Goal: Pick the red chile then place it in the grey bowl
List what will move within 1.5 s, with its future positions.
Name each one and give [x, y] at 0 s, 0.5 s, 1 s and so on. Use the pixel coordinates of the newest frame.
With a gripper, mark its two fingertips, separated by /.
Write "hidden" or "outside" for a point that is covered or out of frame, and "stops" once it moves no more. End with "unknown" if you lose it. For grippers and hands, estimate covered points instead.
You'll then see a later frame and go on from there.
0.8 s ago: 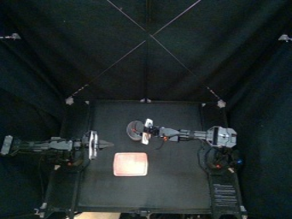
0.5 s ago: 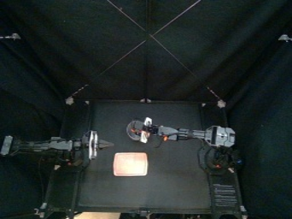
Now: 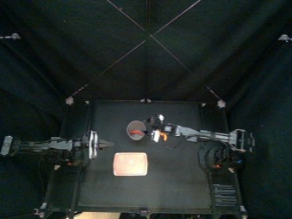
right gripper: [143, 122]/[141, 132] [172, 137]/[172, 148] [178, 144]/[179, 154] [181, 144]/[181, 154]

